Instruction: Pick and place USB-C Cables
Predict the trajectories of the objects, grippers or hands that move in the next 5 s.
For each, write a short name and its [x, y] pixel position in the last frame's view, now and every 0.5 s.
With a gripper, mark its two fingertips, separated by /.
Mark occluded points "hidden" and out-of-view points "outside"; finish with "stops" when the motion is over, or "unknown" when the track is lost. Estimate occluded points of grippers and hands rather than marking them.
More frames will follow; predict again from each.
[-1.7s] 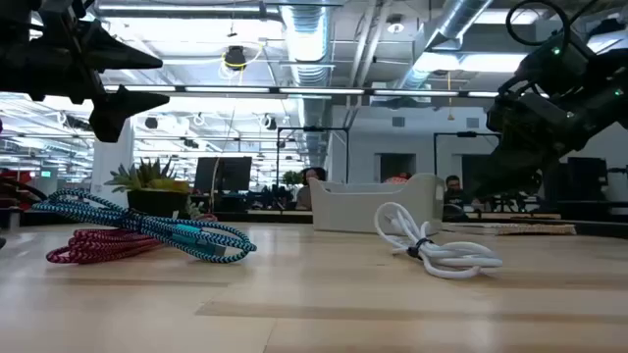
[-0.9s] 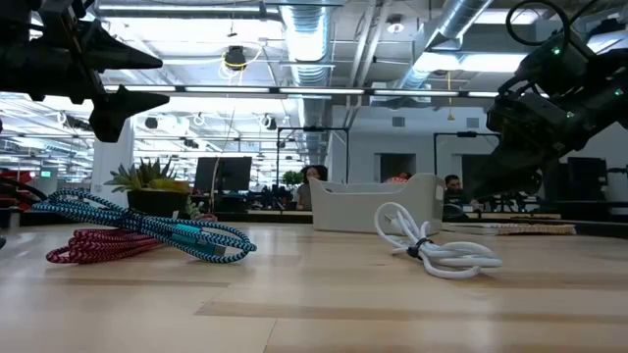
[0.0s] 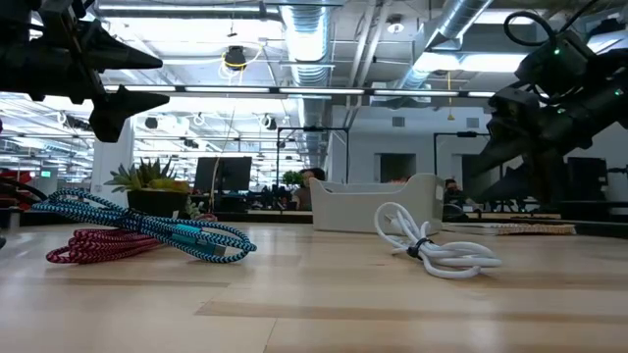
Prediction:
robot's left gripper: [168, 99]/[162, 69] [168, 99]/[162, 69] [168, 100]/[162, 70] [169, 98]/[165, 68] [161, 32]/outside [166, 2]/outside [180, 22]/outside [181, 25]/outside [170, 77]/[161, 39] [115, 184]/[81, 164] [43, 209]/outside
robot's right gripper: [465, 175]/[478, 202] [463, 174]/[476, 201] [466, 181]/[481, 207] [462, 177]/[477, 204] [447, 7]/[433, 50] [420, 17]/[439, 59] [430, 130]/[479, 151] [415, 200]/[470, 207] [410, 198]/[464, 205] stops

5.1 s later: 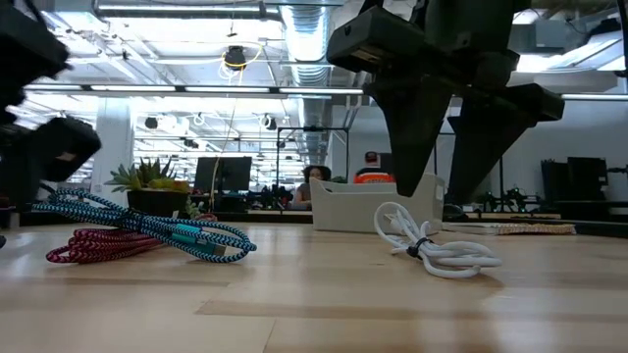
black coiled cable: [1, 241] [3, 241] [5, 240] [7, 229] [36, 175] [83, 105] [110, 5] hidden [249, 10] [288, 18] [308, 17]
blue braided cable: [147, 227] [147, 227] [147, 227] [147, 227] [174, 229] [192, 230] stops
robot's left gripper: [21, 210]/outside [2, 252]/outside outside outside [10, 163]/[10, 163] [77, 106]/[77, 106] outside outside [245, 3]/[244, 2] [284, 30]/[284, 30] [315, 27]/[315, 26]
robot's right gripper: [408, 198]/[460, 205] [402, 196]/[456, 205] [398, 195]/[452, 204] [396, 195]/[450, 204] [287, 150]/[335, 174] [216, 34]/[249, 65] outside outside/[426, 18] [388, 48]/[399, 66] [354, 29]/[363, 49] [344, 11]/[352, 31]

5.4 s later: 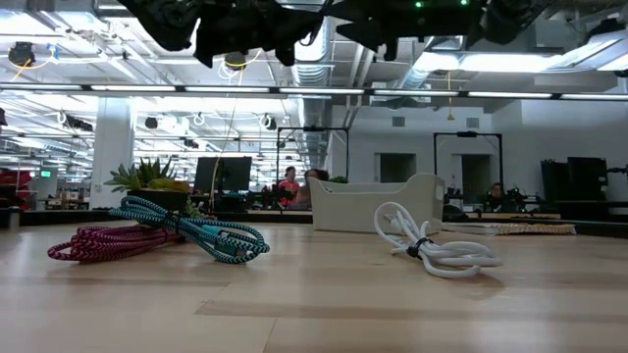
black coiled cable: [318, 15] [318, 15] [318, 16] [318, 19] [327, 18] [351, 55] [368, 127] [374, 172] [378, 190] [376, 193] [377, 201]
robot's left gripper: [319, 19]/[319, 19] [319, 20]/[319, 20] [321, 20]/[321, 20] [322, 27]/[322, 27] [323, 37]/[322, 34] [313, 89]/[311, 73] [288, 130]/[288, 117] [285, 134]/[285, 123] [279, 140]/[280, 131] [276, 144]/[277, 135] [269, 150]/[270, 142]
robot's right gripper: [327, 11]/[336, 31] [317, 2]/[326, 22] [318, 3]/[327, 24] [322, 18]/[323, 21] [325, 24]/[325, 24] [349, 47]/[349, 47] [359, 124]/[359, 124] [370, 181]/[370, 181] [374, 199]/[374, 199] [372, 200]/[372, 200] [371, 212]/[371, 212]

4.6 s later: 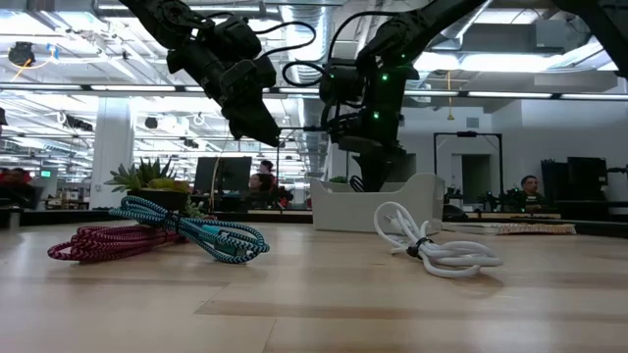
blue braided cable: [192, 230] [192, 230] [192, 230] [192, 230] [192, 230] [192, 230] [190, 230] [185, 231] [173, 229] [190, 185] [218, 127]
robot's left gripper: [276, 144]/[277, 135] [269, 150]/[270, 142] [269, 150]/[270, 143] [258, 140]/[256, 132] [181, 80]/[159, 62] [175, 97]/[142, 85] [166, 200]/[121, 201] [155, 230]/[115, 230] [136, 230]/[123, 229] [157, 202]/[149, 201] [226, 83]/[223, 82]
robot's right gripper: [370, 200]/[370, 200] [369, 211]/[370, 210] [366, 212]/[371, 210] [364, 149]/[374, 151] [394, 52]/[403, 64] [395, 32]/[403, 46] [389, 32]/[396, 47] [389, 32]/[396, 47] [389, 32]/[395, 46] [389, 32]/[395, 46] [383, 28]/[389, 42]

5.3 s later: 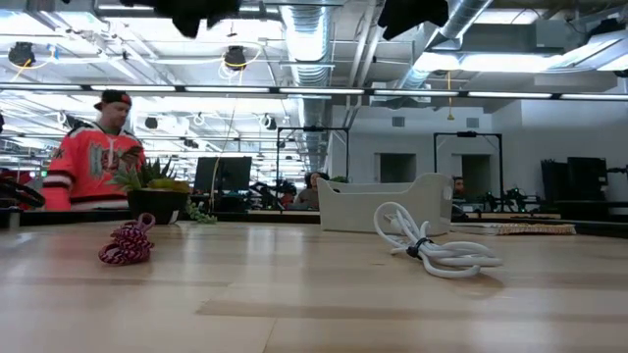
blue braided cable: hidden hidden hidden hidden [321, 46] [330, 40] [335, 36] [340, 35] [342, 37] [344, 47] [363, 44]
robot's left gripper: [238, 7]/[237, 5] outside outside [295, 44]/[294, 42] [323, 61]/[322, 59] [329, 55]/[328, 52] [330, 54]/[330, 52] [340, 52]/[340, 49] [340, 55]/[340, 53] [342, 71]/[342, 67] [332, 98]/[331, 79]
robot's right gripper: [381, 28]/[387, 40] outside/[357, 5] [388, 13]/[391, 23] [365, 55]/[371, 72] [336, 54]/[343, 72] [331, 34]/[338, 53] [330, 30]/[336, 49] [330, 30]/[336, 50] [332, 39]/[334, 48] [333, 49]/[333, 50] [350, 46]/[351, 47]

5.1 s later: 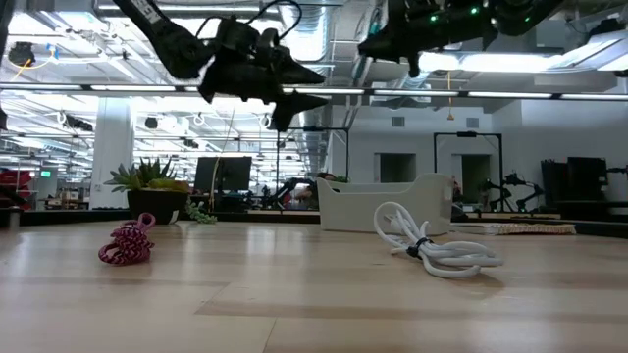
blue braided cable: [368, 42] [390, 108] [389, 150] [383, 174] [383, 192] hidden hidden hidden hidden hidden hidden
robot's left gripper: [325, 99]/[324, 80] [286, 73]/[287, 56] [271, 83]/[274, 69] [267, 89]/[271, 75] [264, 94]/[268, 81] [264, 94]/[268, 81] [264, 95]/[267, 82] [235, 107]/[227, 90] [199, 65]/[158, 48] [319, 65]/[287, 63] [407, 152]/[374, 163]
robot's right gripper: [357, 48]/[357, 49] [381, 112]/[382, 113] [382, 157]/[383, 157] [378, 190]/[378, 190] [390, 201]/[390, 201] [389, 222]/[391, 221] [384, 222]/[390, 219] [369, 155]/[380, 156] [373, 85]/[381, 93] [386, 58]/[393, 69] [396, 47]/[403, 58]

